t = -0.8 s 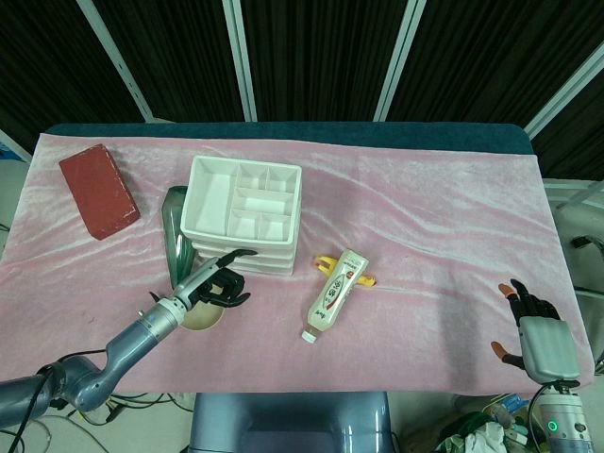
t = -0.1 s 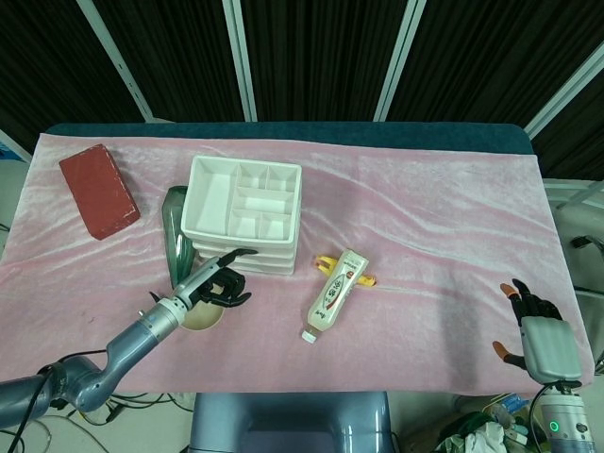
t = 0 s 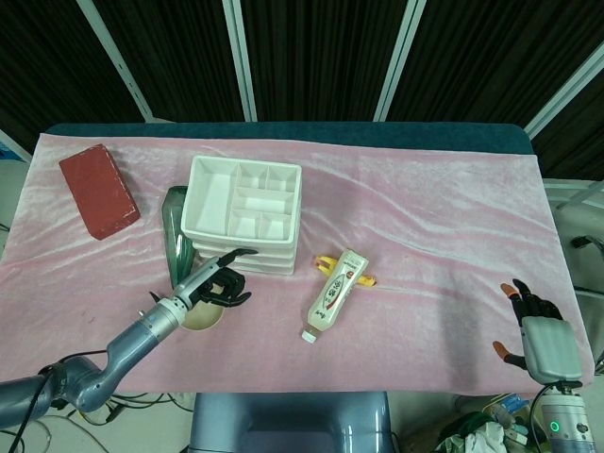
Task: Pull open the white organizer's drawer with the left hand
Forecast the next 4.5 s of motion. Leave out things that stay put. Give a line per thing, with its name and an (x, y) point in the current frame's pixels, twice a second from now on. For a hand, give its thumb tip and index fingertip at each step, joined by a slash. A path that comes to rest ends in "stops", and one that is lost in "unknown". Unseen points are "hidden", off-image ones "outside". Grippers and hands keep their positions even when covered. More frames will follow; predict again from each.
clear plastic drawer: (242, 222) (243, 223) (243, 226) (244, 237) (246, 249) (247, 265) (247, 270) stops
left robot hand: (251, 293)/(258, 253) (253, 297)/(260, 254) (254, 308)/(260, 257) (253, 321)/(261, 269) (253, 335)/(265, 282) (251, 354)/(267, 299) (250, 374)/(271, 318) (208, 369)/(228, 312) (148, 357)/(158, 297) (74, 343)/(55, 279)

